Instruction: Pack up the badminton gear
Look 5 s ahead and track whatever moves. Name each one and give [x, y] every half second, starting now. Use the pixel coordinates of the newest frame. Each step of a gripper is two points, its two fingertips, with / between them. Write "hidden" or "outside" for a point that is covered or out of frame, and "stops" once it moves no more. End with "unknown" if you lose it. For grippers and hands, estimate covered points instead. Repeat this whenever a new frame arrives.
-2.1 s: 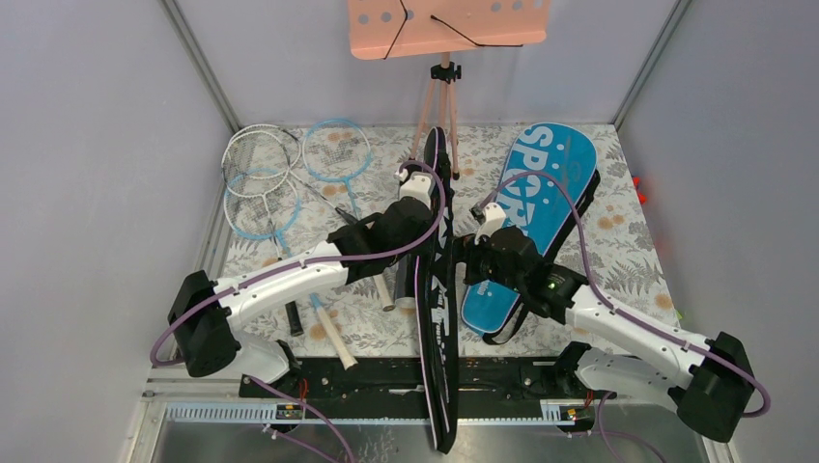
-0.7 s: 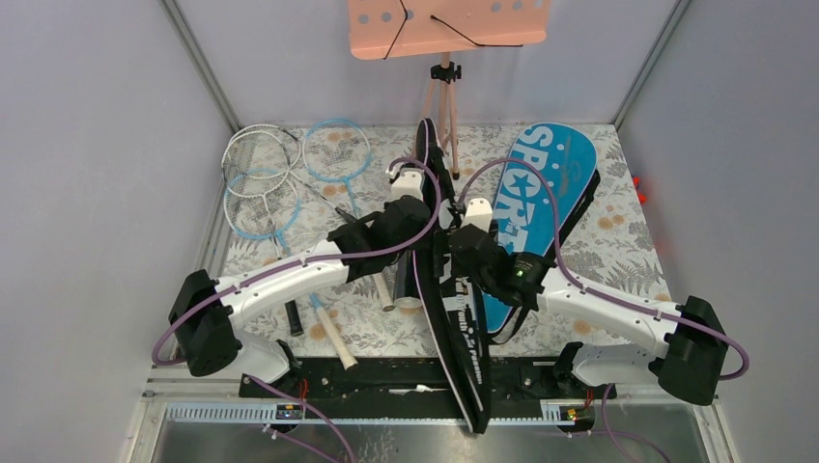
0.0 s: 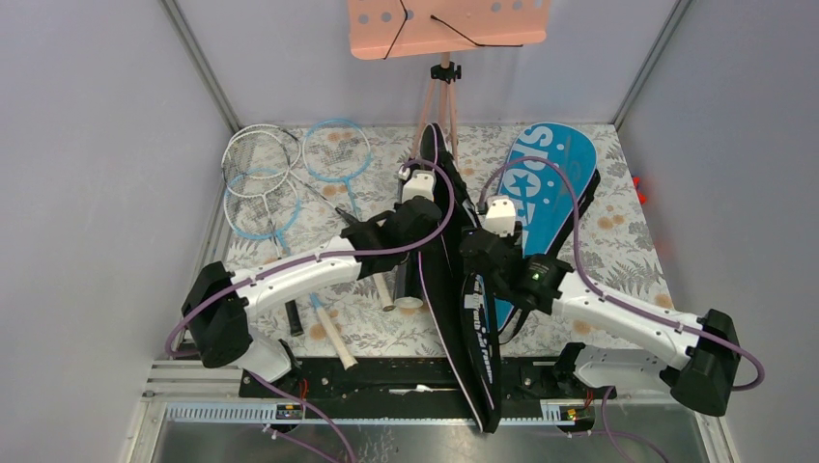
black racket bag: [457, 278] [455, 278] [455, 276] [454, 276] [452, 273] [458, 262] [461, 263] [482, 273] [484, 274] [481, 272] [477, 270]
robot's left gripper: [427, 229]/[429, 229] [422, 229]/[424, 229] [424, 227]/[425, 227] [424, 229]/[426, 230] [424, 226]/[426, 227] [418, 207]/[435, 211] [421, 209]/[451, 219] [376, 204]/[411, 208] [262, 254]/[289, 229] [261, 274]/[280, 253] [275, 262]/[287, 254]
robot's right gripper: [471, 249]/[500, 246] [444, 256]/[476, 249] [478, 248]/[485, 247] [473, 256]/[500, 253] [483, 254]/[483, 254] [500, 244]/[500, 244] [491, 247]/[491, 247] [507, 254]/[507, 254] [502, 252]/[502, 252] [498, 246]/[498, 246] [499, 245]/[499, 245]

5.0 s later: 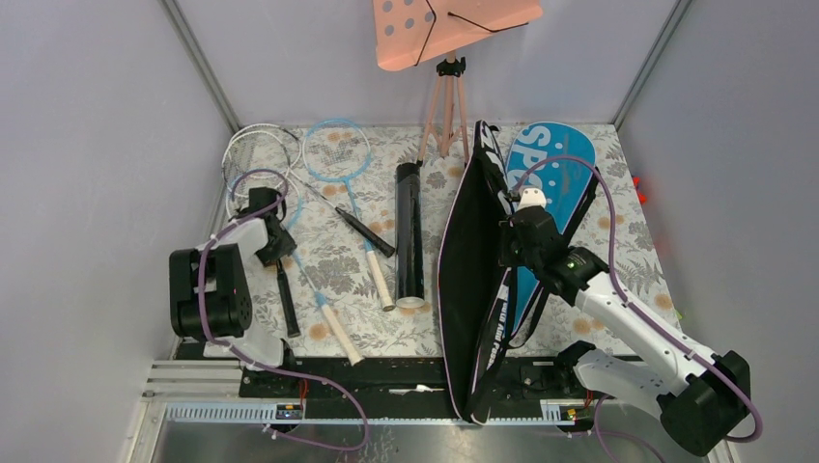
black racket bag: [477, 270] [486, 262] [502, 239] [499, 243] [494, 247] [490, 248] [489, 248] [487, 245] [482, 245] [466, 257] [465, 260]
white racket with black grip: [267, 225] [283, 219] [314, 224] [346, 240] [355, 242] [358, 239] [358, 240] [389, 266] [425, 279] [445, 262] [452, 254]
robot's left gripper: [275, 261]/[287, 254] [295, 246]/[296, 246] [312, 231]/[314, 230] [350, 269]/[353, 268] [338, 264]/[372, 258] [364, 250]/[366, 250] [363, 252]/[364, 252] [380, 276]/[382, 277] [419, 295]/[421, 296] [449, 259]/[451, 260] [467, 249]/[469, 249]
robot's right gripper: [499, 246]/[499, 246] [507, 244]/[507, 244] [531, 211]/[531, 211] [527, 218]/[527, 218] [520, 221]/[520, 221] [518, 222]/[518, 222] [520, 222]/[520, 222] [518, 209]/[518, 209] [507, 211]/[507, 211] [480, 230]/[480, 230] [471, 240]/[471, 240]

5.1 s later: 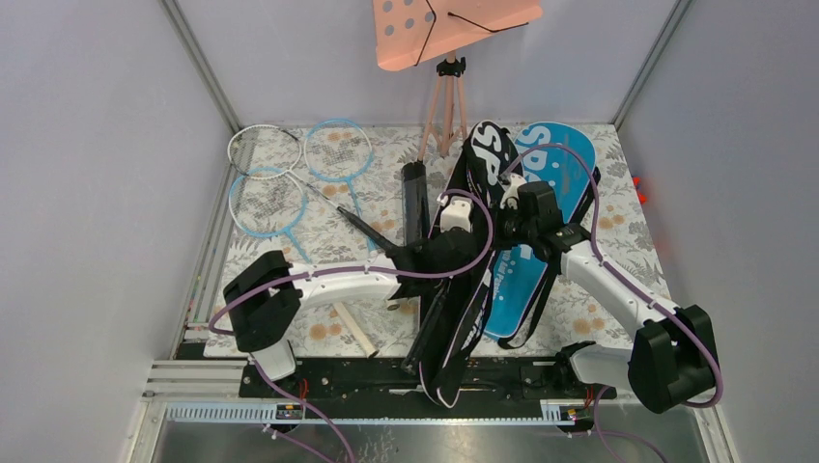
white racket with black grip: [453, 253] [458, 247] [459, 244] [465, 253] [471, 261] stops
robot's left gripper: [467, 247]/[469, 248] [466, 243]/[468, 244] [467, 237]/[469, 237] [457, 236]/[477, 238] [444, 223]/[484, 235] [339, 229]/[373, 214] [323, 231]/[346, 208] [330, 222]/[345, 199] [336, 217]/[341, 209] [339, 218]/[340, 216] [324, 226]/[327, 224]
robot's right gripper: [471, 239]/[471, 239] [466, 233]/[466, 233] [470, 225]/[470, 225] [484, 233]/[484, 233] [490, 245]/[490, 245] stops

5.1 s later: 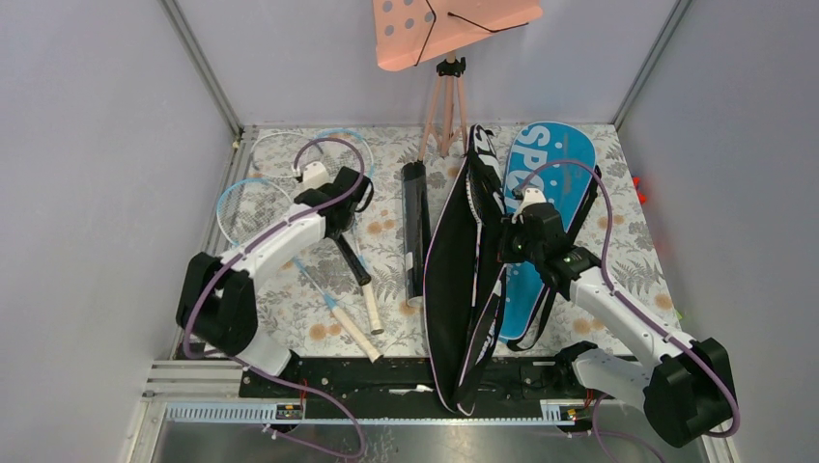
black racket bag: [466, 270] [464, 270] [463, 270] [463, 270] [463, 266] [464, 256] [464, 250] [462, 249] [460, 254] [459, 255] [459, 247]
white racket with black grip: [476, 262] [474, 262] [473, 262] [473, 262] [473, 259] [473, 250] [471, 245] [469, 243] [467, 247] [464, 247] [462, 239]
white racket with black grip: [312, 203] [328, 218] [338, 227] [338, 229] [341, 226] [374, 240] [395, 260] [407, 270] [431, 264] [450, 253] [457, 242]
robot's left gripper: [327, 224]/[330, 222] [343, 258]/[347, 257] [339, 263]/[358, 255] [356, 252]/[357, 252] [345, 250]/[346, 249] [358, 280]/[359, 280] [370, 301]/[372, 302] [382, 313]/[383, 314] [428, 300]/[429, 301] [446, 272]/[448, 273] [456, 268]/[458, 268]
robot's right gripper: [491, 244]/[491, 244] [491, 245]/[491, 245] [490, 245]/[490, 245] [490, 245]/[490, 245] [491, 241]/[491, 241] [489, 229]/[489, 229] [487, 225]/[487, 225] [483, 223]/[483, 223] [471, 230]/[471, 230] [463, 237]/[463, 237] [459, 226]/[459, 226]

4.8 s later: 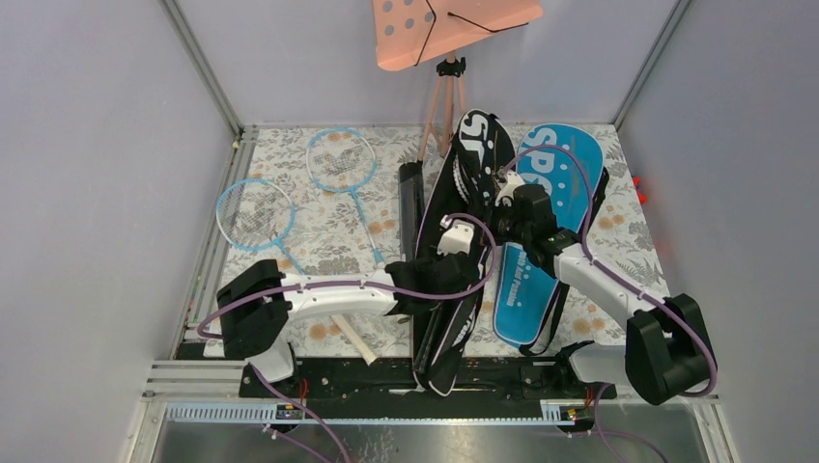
black racket bag: [458, 251] [461, 243] [466, 248] [473, 253] [462, 262] [458, 267] [464, 283] [471, 293] [457, 289] [445, 258] [458, 218]
white racket with black grip: [462, 243] [462, 235] [468, 241] [474, 247] [455, 251] [447, 256] [451, 272] [456, 281] [442, 282] [436, 256] [453, 218]
white racket with black grip: [456, 247] [458, 238] [466, 244] [475, 249] [456, 254] [449, 259] [452, 275] [457, 284] [443, 284] [436, 258] [453, 219]
robot's left gripper: [452, 269]/[453, 270] [456, 269]/[458, 270] [443, 235]/[478, 249] [400, 196]/[439, 224] [345, 169]/[368, 218] [332, 176]/[337, 223] [320, 160]/[322, 205] [335, 180]/[330, 217] [315, 213]/[313, 219] [290, 198]/[293, 205] [351, 228]/[352, 235]
robot's right gripper: [462, 232]/[462, 232] [462, 226]/[462, 226] [477, 228]/[477, 228] [492, 228]/[492, 228] [459, 234]/[459, 234] [454, 225]/[454, 225] [447, 245]/[447, 245] [446, 268]/[446, 268] [438, 240]/[440, 225] [437, 190]/[468, 166] [421, 210]/[439, 199]

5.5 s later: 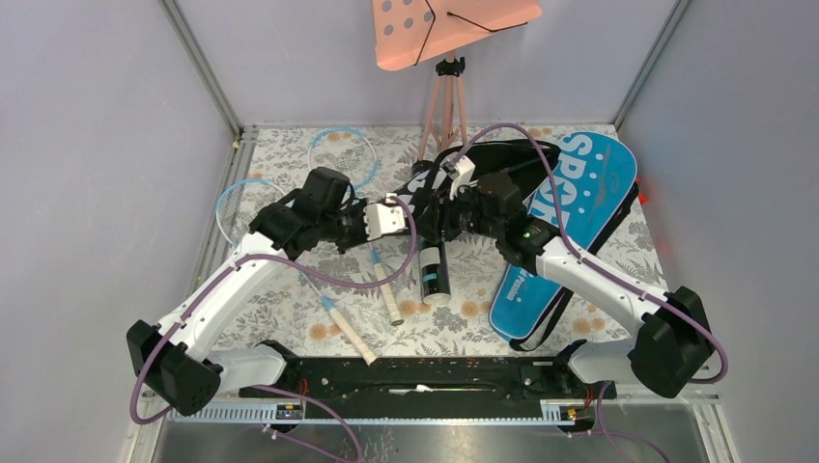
black racket bag: [471, 182] [473, 180] [468, 182] [456, 185] [451, 186] [447, 186] [447, 187] [448, 186] [444, 188] [438, 191] [432, 193]
black shuttlecock tube: [430, 234] [430, 234] [429, 234] [427, 234] [426, 234] [425, 234] [425, 234] [424, 234] [420, 234] [414, 234] [409, 234]
robot's left gripper: [372, 232]/[373, 238] [370, 232]/[371, 239] [369, 231]/[370, 237] [365, 227]/[365, 234] [364, 229]/[364, 237] [381, 235]/[376, 279] [406, 223]/[404, 266] [390, 199]/[397, 247] [410, 210]/[412, 229] [410, 213]/[411, 216] [388, 225]/[389, 228]
robot's right gripper: [409, 226]/[419, 219] [402, 228]/[412, 221] [406, 221]/[406, 221] [412, 219]/[412, 219] [421, 221]/[421, 221] [420, 220]/[420, 220] [413, 219]/[413, 219] [415, 221]/[415, 221] [416, 221]/[416, 221] [427, 218]/[427, 218] [499, 183]/[499, 183]

